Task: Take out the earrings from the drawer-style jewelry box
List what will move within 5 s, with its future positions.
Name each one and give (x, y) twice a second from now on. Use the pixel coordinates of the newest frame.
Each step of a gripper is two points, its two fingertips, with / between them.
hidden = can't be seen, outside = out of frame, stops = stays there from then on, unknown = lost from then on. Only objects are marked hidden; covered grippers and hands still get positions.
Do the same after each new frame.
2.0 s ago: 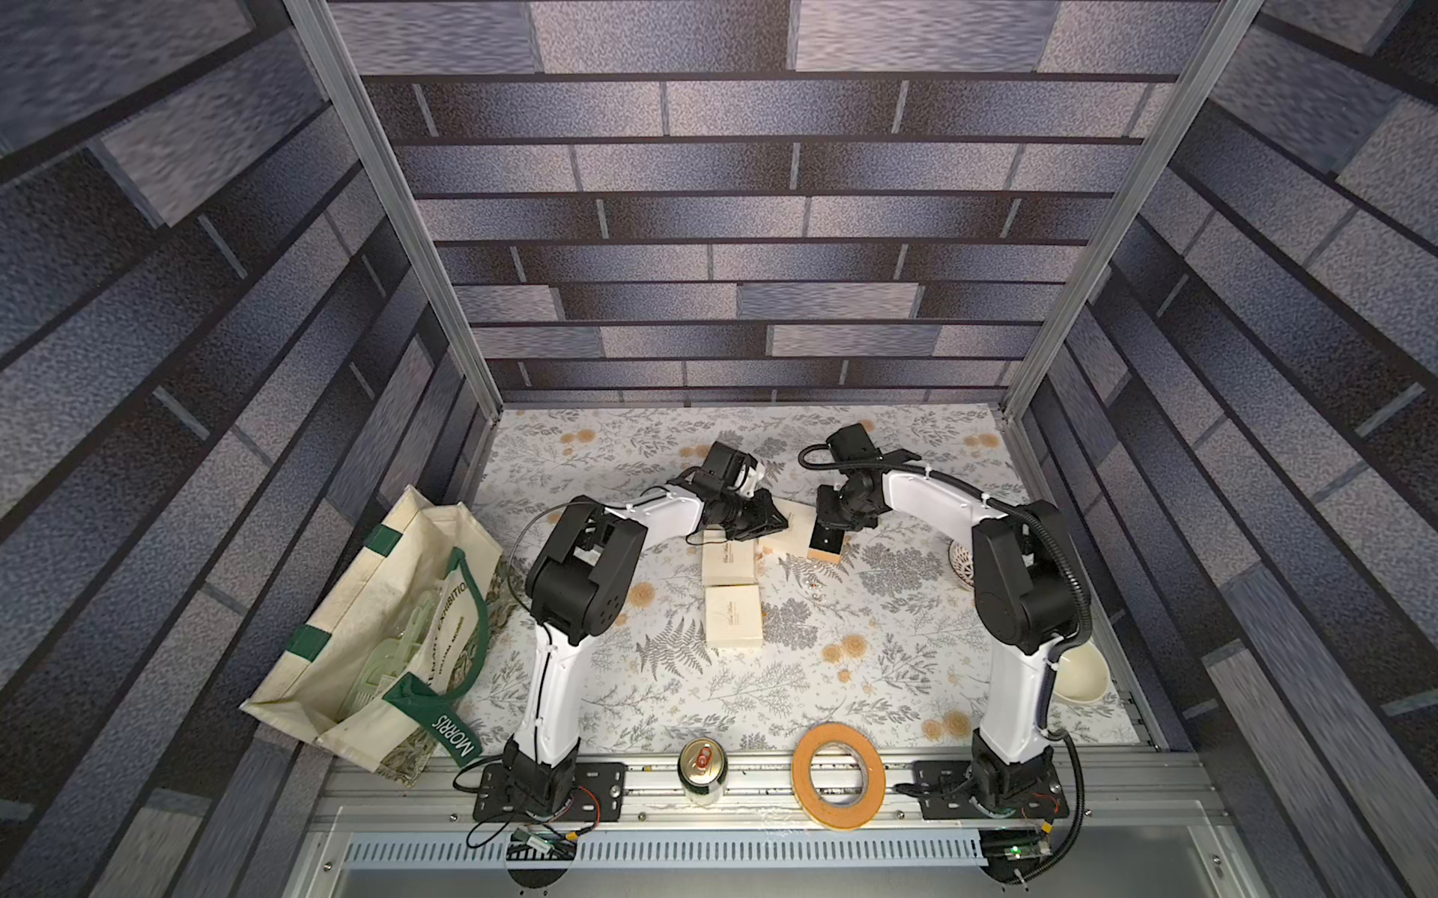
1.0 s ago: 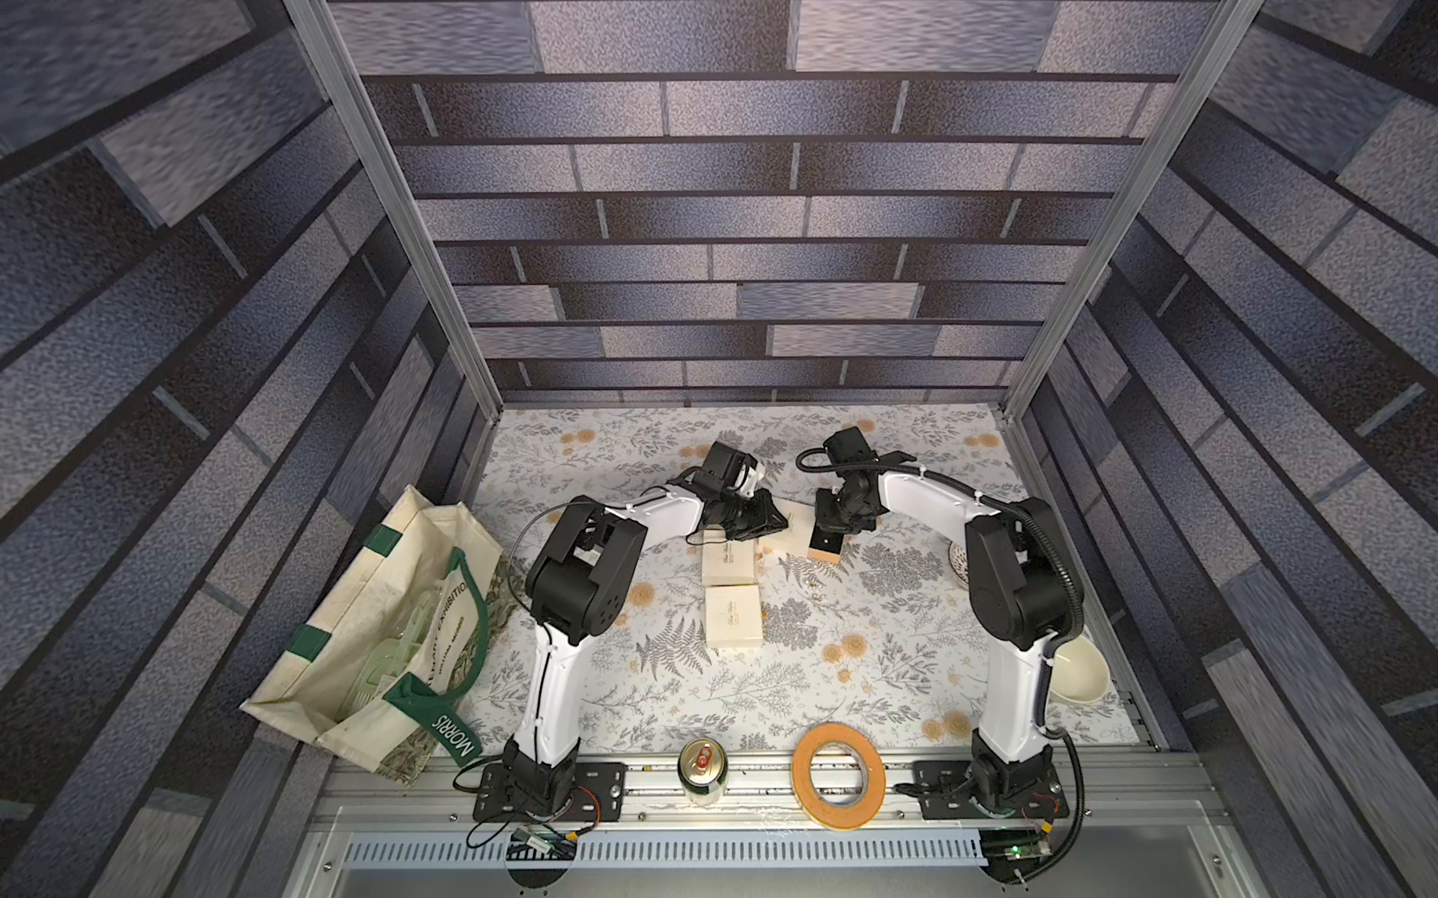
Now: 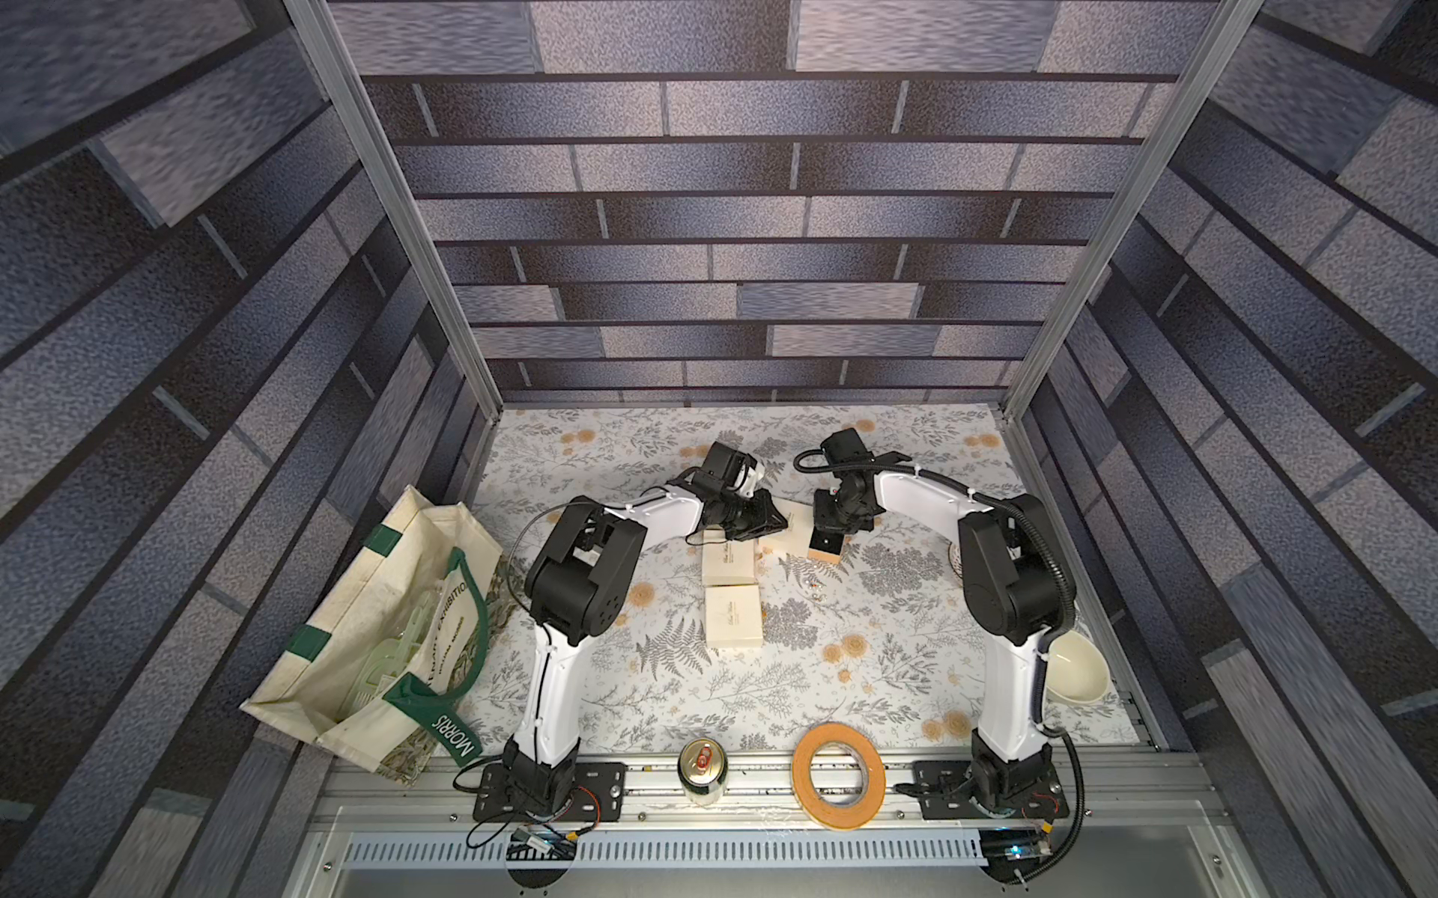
right gripper: (818, 528)/(825, 530) (818, 528)/(825, 530) (818, 525)/(825, 527) (821, 523)/(827, 525) (826, 523)/(833, 525) (846, 531)/(853, 534) (856, 539)/(863, 541) (849, 537)/(856, 539) (847, 537)/(858, 541) (827, 532)/(838, 536) (812, 529)/(823, 534)

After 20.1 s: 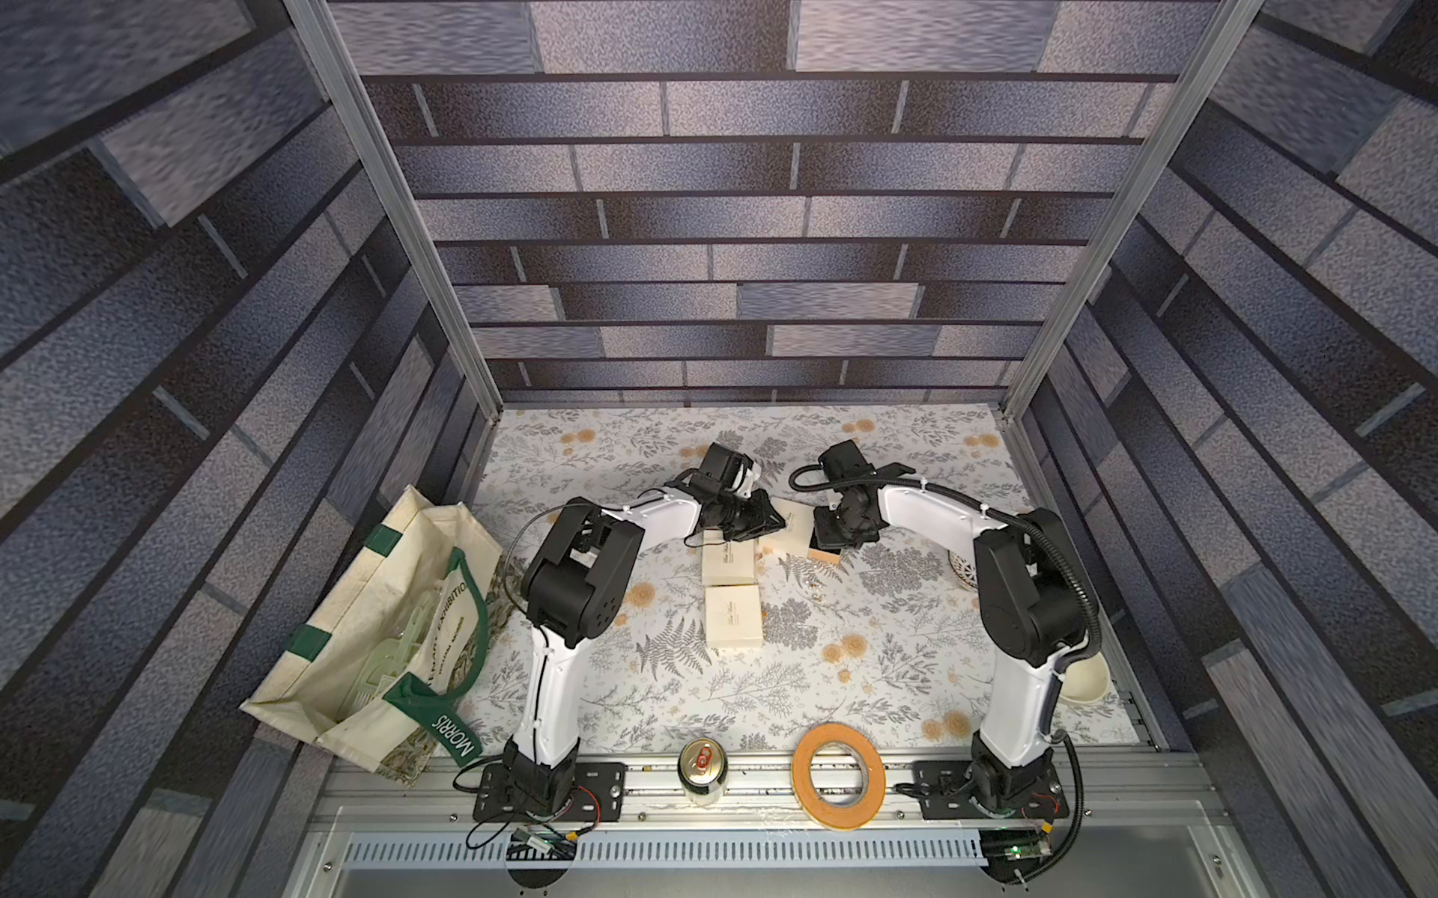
right gripper: (816, 539)/(822, 541) (816, 539)/(822, 541) (815, 535)/(822, 537) (813, 528)/(820, 530) (814, 530)/(821, 533) (817, 534)/(824, 536) (838, 537)/(845, 539) (854, 539)/(860, 541) (851, 541)/(859, 544) (847, 535)/(858, 540) (841, 521)/(853, 526)

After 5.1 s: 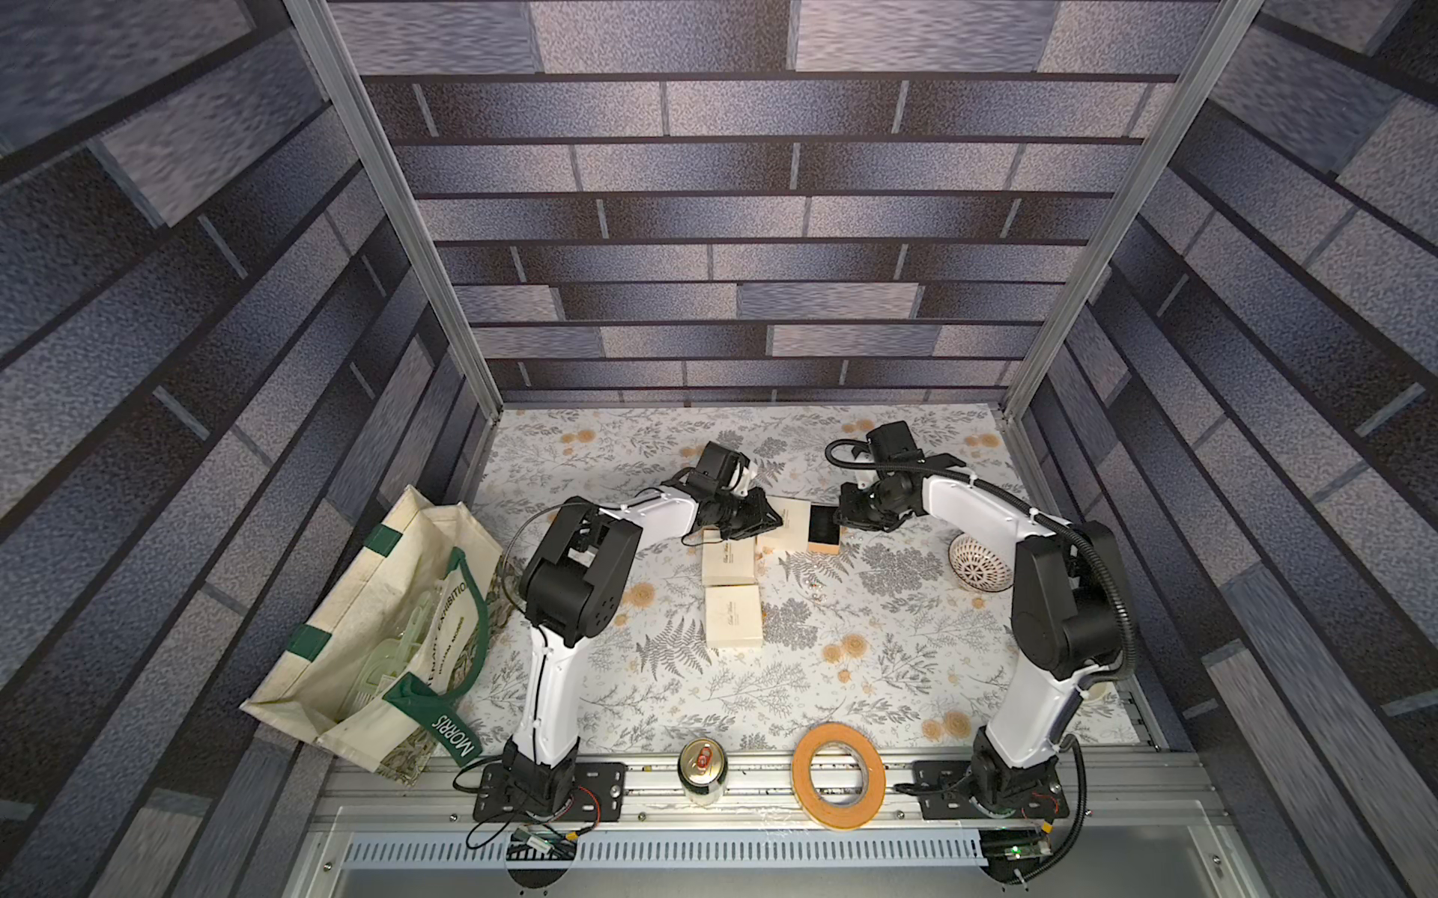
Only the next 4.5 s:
cream drawer-style jewelry box with black lining: (800, 528) (800, 528) (800, 528) (800, 528) (800, 528) (798, 527) (793, 525) (784, 523) (777, 522) (770, 521)
left gripper: (780, 528)/(784, 521) (778, 528)/(782, 521) (776, 528)/(781, 521) (766, 517)/(771, 510) (750, 506)/(755, 499) (747, 516)/(752, 509) stops
right gripper: (840, 519)/(852, 523) (834, 521)/(846, 526) (828, 524)/(840, 528) (833, 522)/(842, 526) (844, 520)/(850, 524) (839, 525)/(844, 529) (831, 523)/(836, 528) (813, 523)/(818, 528) (804, 524)/(809, 529) (795, 525)/(799, 530)

